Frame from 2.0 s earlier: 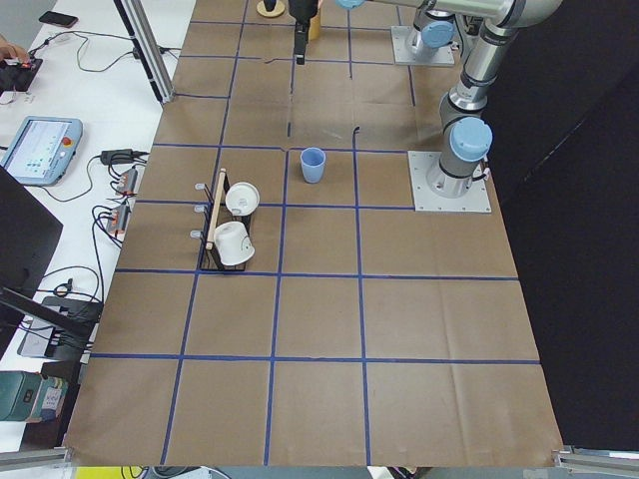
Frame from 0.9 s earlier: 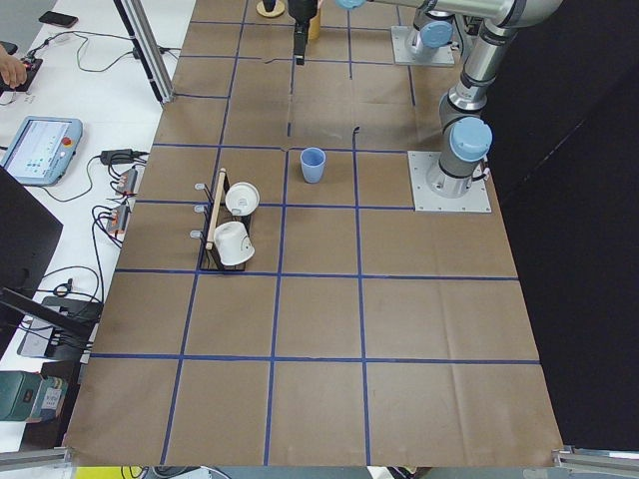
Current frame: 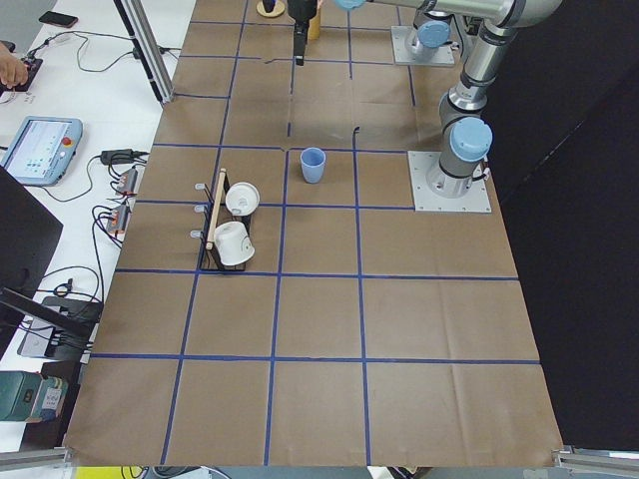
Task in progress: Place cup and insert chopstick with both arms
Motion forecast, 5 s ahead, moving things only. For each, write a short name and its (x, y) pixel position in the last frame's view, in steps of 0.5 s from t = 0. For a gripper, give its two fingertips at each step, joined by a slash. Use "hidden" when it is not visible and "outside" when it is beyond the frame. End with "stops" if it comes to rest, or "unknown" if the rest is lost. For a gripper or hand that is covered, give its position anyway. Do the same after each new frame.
light blue cup: (313, 165) (313, 165) (313, 165) (313, 165) (313, 165) (312, 165) (312, 165) (312, 165) (302, 143) (291, 113) (280, 83)
robot's left gripper: (300, 66)/(303, 46) (300, 66)/(303, 46) (299, 80)/(301, 60) (302, 130)/(305, 109) (310, 166)/(312, 144) (314, 177)/(316, 155) (313, 179)/(314, 163) (313, 174)/(313, 170) (304, 153)/(304, 152) (292, 113)/(292, 112) (284, 85)/(284, 84)
robot's right gripper: outside outside outside (328, 0)/outside (330, 1)/outside (333, 1)/outside outside outside outside outside outside

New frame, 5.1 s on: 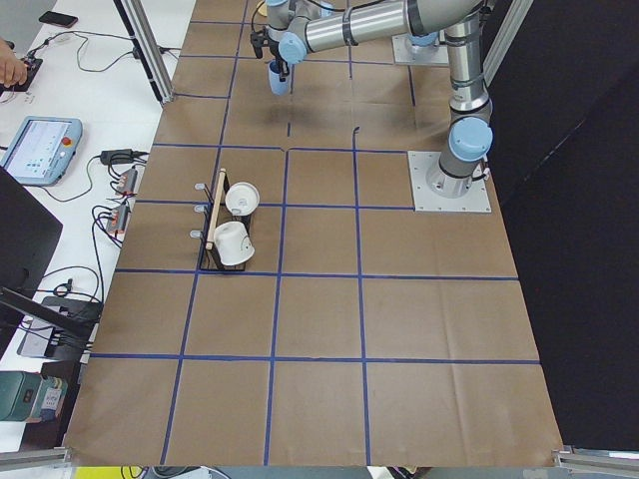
light blue cup: (279, 78) (284, 81) (289, 84) (289, 86) stops
pink chopstick: hidden hidden hidden hidden hidden hidden (316, 27) (311, 32) (304, 38) (299, 45) (296, 51)
robot's left gripper: (283, 82)/(283, 81) (287, 84)/(287, 83) (293, 87)/(293, 87) (293, 91)/(291, 87) (286, 87)/(282, 71) (285, 76)/(284, 57) (288, 63)/(288, 43) (293, 65)/(293, 46) (294, 66)/(294, 47) stops
robot's right gripper: outside outside outside outside outside outside outside (323, 3)/(324, 3) (314, 8)/(315, 8) (310, 15)/(311, 14) (302, 20)/(303, 20)

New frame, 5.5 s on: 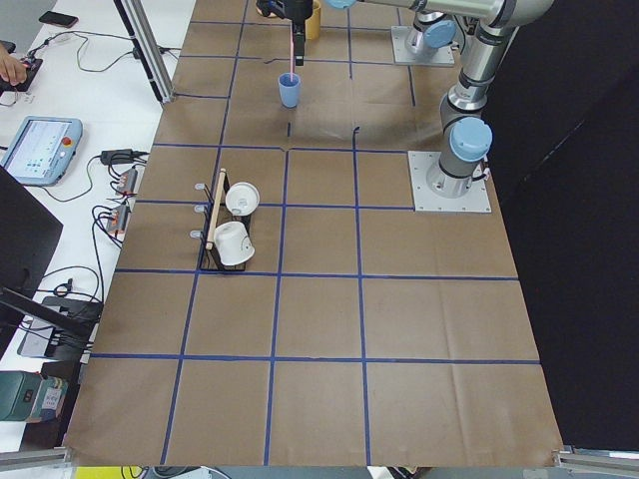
robot's right gripper: (299, 28)/(301, 28) (295, 33)/(300, 32) (285, 29)/(305, 25) (291, 9)/(307, 6) outside outside outside outside stops

